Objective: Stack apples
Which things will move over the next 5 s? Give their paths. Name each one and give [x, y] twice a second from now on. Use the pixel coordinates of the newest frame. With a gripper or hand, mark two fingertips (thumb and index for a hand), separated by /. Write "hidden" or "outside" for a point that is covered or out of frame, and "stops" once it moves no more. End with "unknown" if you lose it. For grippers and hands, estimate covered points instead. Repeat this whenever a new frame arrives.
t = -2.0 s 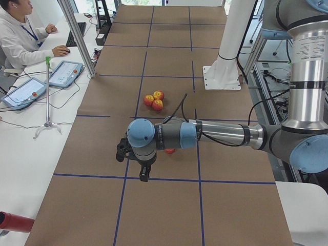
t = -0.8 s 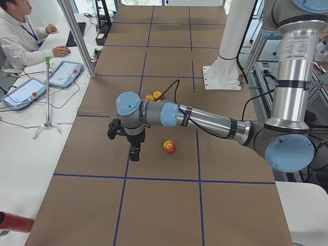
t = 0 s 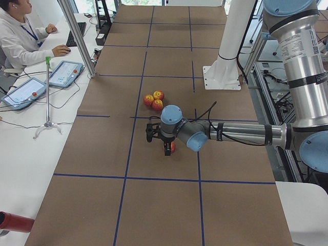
red-yellow apple: [169, 147] [169, 147] [169, 147] [169, 147] [169, 147] [169, 147] [169, 146] [167, 133] [161, 117] [155, 102] [153, 96]
human hand on the left: [52, 31]/[56, 30] [52, 31]/[56, 30] [39, 21]/[40, 17] [26, 11]/[24, 4] [25, 11]/[23, 5] [27, 14]/[25, 9] [29, 17]/[28, 14] [31, 22]/[31, 20] [34, 30]/[35, 29] [38, 39]/[40, 38] [40, 42]/[42, 41]
robot's left gripper: [166, 153]/[166, 137] [171, 151]/[170, 137] [167, 153]/[166, 140] [166, 153]/[165, 139] [168, 154]/[166, 140] [172, 155]/[171, 142] [173, 154]/[172, 143] [172, 139]/[170, 130] [163, 116]/[159, 109] [160, 103]/[155, 97] [159, 100]/[155, 94]

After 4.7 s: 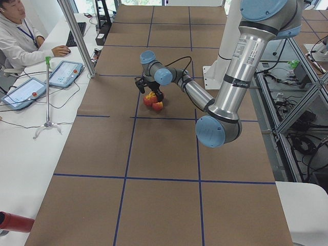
robot's left gripper: [160, 102]/[156, 96] [159, 99]/[155, 93] [159, 98]/[154, 92] [159, 98]/[155, 92] [161, 98]/[157, 92] [161, 99]/[157, 93] [161, 100]/[157, 93] [161, 99]/[155, 91] [160, 96]/[154, 87] [154, 99]/[148, 88] [150, 118]/[149, 105]

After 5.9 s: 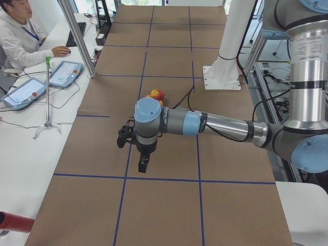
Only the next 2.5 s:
robot's left gripper: [143, 170]/[148, 152] [141, 180]/[145, 161] [144, 179]/[146, 159] [145, 178]/[148, 158] [153, 181]/[155, 161] [151, 180]/[153, 160]

